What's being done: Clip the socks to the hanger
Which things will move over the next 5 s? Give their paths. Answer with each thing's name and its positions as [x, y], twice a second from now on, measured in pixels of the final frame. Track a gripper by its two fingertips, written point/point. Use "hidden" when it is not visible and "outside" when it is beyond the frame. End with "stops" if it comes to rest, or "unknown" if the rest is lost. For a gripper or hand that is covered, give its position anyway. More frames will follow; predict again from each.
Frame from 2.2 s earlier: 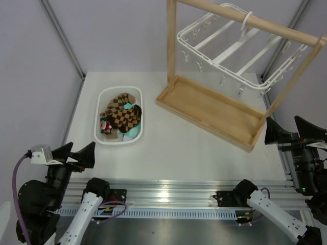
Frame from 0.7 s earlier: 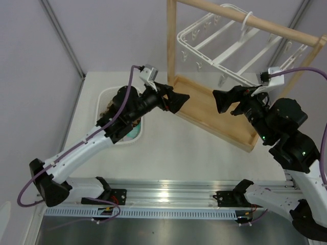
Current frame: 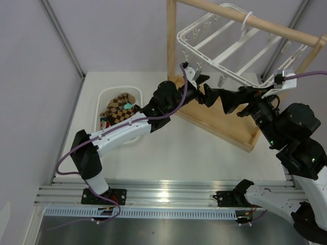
white clip hanger: [240, 50] [240, 49] [240, 49] [235, 45] [229, 41] [230, 41] [230, 41] [233, 42] [236, 44] stops
robot's left gripper: [210, 78]/[224, 89] [217, 77]/[226, 85] [222, 82]/[223, 84] [220, 85]/[222, 87] [221, 86]/[223, 88] [221, 86]/[223, 88] [222, 87]/[224, 89] [218, 87]/[225, 97] [171, 93]/[189, 99] [130, 115]/[144, 112] [115, 128]/[124, 121]
robot's right gripper: [219, 89]/[239, 86] [216, 90]/[235, 87] [205, 84]/[224, 82] [213, 79]/[230, 79] [217, 81]/[231, 83] [217, 78]/[229, 81] [217, 78]/[226, 80] [225, 77]/[227, 78] [228, 78]/[231, 79] [226, 79]/[228, 80] [224, 79]/[226, 80]

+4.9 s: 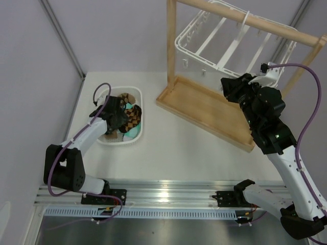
white clip hanger: [236, 43] [235, 42] [235, 42] [235, 42] [234, 42] [233, 41] [233, 41] [233, 41] [230, 40] stops
brown argyle sock: [126, 118] [126, 118] [126, 118] [126, 118] [126, 118] [126, 118] [128, 117] [152, 102] [191, 109] [199, 113] [205, 113]
mint green sock: [132, 129] [132, 129] [132, 129] [132, 129] [132, 129] [132, 129] [132, 128] [132, 115] stops
robot's left gripper: [115, 128]/[125, 120] [115, 126]/[121, 119] [113, 129]/[119, 121] [113, 125]/[118, 118] [114, 121]/[119, 114] [115, 123]/[119, 117] [115, 116]/[115, 116] [153, 83]/[153, 83] [192, 94]/[192, 94] [209, 102]/[209, 102] [210, 97]/[210, 97]
robot's right gripper: [224, 79]/[226, 80] [223, 79]/[225, 80] [223, 79]/[225, 80] [223, 79]/[225, 80] [222, 79]/[225, 80] [221, 79]/[223, 80] [221, 79]/[223, 80] [221, 79]/[223, 79] [219, 78]/[221, 78] stops

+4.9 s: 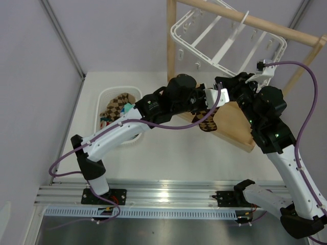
white clip hanger: [229, 40] [230, 41] [228, 41] [224, 43] [219, 45] [218, 45] [219, 45] [219, 45] [227, 48] [225, 46] [224, 45]
brown argyle sock: [205, 113] [205, 112] [205, 110] [203, 112] [203, 110] [203, 113] [201, 112] [203, 111] [207, 110] [199, 103] [202, 103]
robot's left gripper: [210, 98]/[210, 98] [209, 94]/[209, 94] [209, 93]/[209, 93] [207, 92]/[207, 92] [207, 90]/[207, 90] [207, 93]/[207, 93] [206, 94]/[206, 94] [205, 92]/[205, 92] [194, 82]/[202, 101] [169, 86]/[185, 100] [180, 93]/[196, 106]
robot's right gripper: [217, 78]/[220, 78] [219, 78]/[221, 78] [216, 77]/[219, 77] [213, 79]/[215, 78] [210, 81]/[213, 80] [209, 83]/[212, 82] [210, 83]/[212, 82] [199, 97]/[214, 84] [206, 99]/[224, 88] [230, 93]/[252, 90] [234, 91]/[256, 93]

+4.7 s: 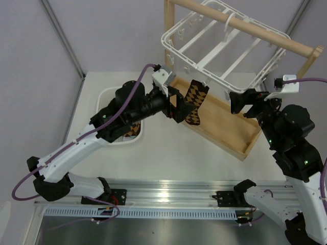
brown argyle sock: [195, 102] [207, 104] [218, 107] [222, 109] [220, 108] [219, 109] [224, 108] [232, 111] [230, 109] [230, 110] [229, 104]
robot's left gripper: [179, 91]/[195, 105] [178, 94]/[194, 106] [172, 94]/[189, 106] [161, 82]/[180, 91] [171, 73]/[188, 81] [181, 71]/[183, 72] [185, 78]/[187, 80] [191, 82]/[192, 84] [191, 81]/[193, 83] [193, 83]/[195, 85] [192, 84]/[194, 86]
robot's right gripper: [231, 92]/[253, 91] [237, 90]/[260, 93] [229, 89]/[250, 90] [228, 90]/[247, 90] [232, 91]/[252, 91] [233, 94]/[254, 92] [214, 90]/[230, 83] [185, 86]/[199, 81] [186, 81]/[198, 78] [184, 80]/[193, 78] [187, 79]/[191, 78]

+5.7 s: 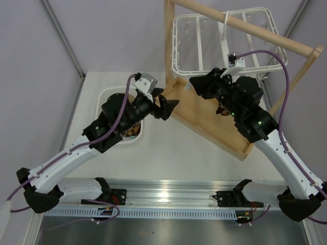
brown argyle sock: [228, 104] [226, 104] [227, 105] [230, 110] [229, 106] [226, 108] [226, 108] [229, 106] [228, 107] [227, 109] [225, 108]
brown argyle sock: [127, 126] [127, 126] [127, 126] [127, 126] [127, 126] [127, 126] [127, 126] [127, 126] [127, 124] [135, 110] [163, 112]
mint green sock: hidden hidden [132, 112] [132, 112] [132, 112] [132, 112] [132, 112] [132, 112] [132, 112] [132, 125] [132, 125]
robot's left gripper: [164, 90]/[178, 100] [128, 105]/[144, 102] [118, 131]/[130, 125] [119, 135]/[125, 126] [117, 131]/[123, 122] [117, 128]/[122, 119] [118, 123]/[122, 115] [120, 125]/[123, 119] [121, 123]/[121, 123] [139, 89]/[139, 89] [170, 89]/[170, 89]

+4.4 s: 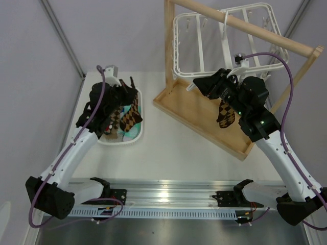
brown argyle sock: [131, 110] [159, 111] [178, 106] [180, 103] [181, 107] [181, 113] [184, 109] [184, 110] [182, 110] stops
robot's left gripper: [136, 91]/[136, 91] [168, 89]/[168, 89] [180, 96]/[180, 96] [181, 95]/[181, 95] [181, 96]/[181, 96] [181, 96]/[181, 96] [184, 98]/[184, 98] [183, 97]/[183, 97] [182, 96]/[182, 96] [181, 94]/[181, 94] [181, 94]/[181, 94]

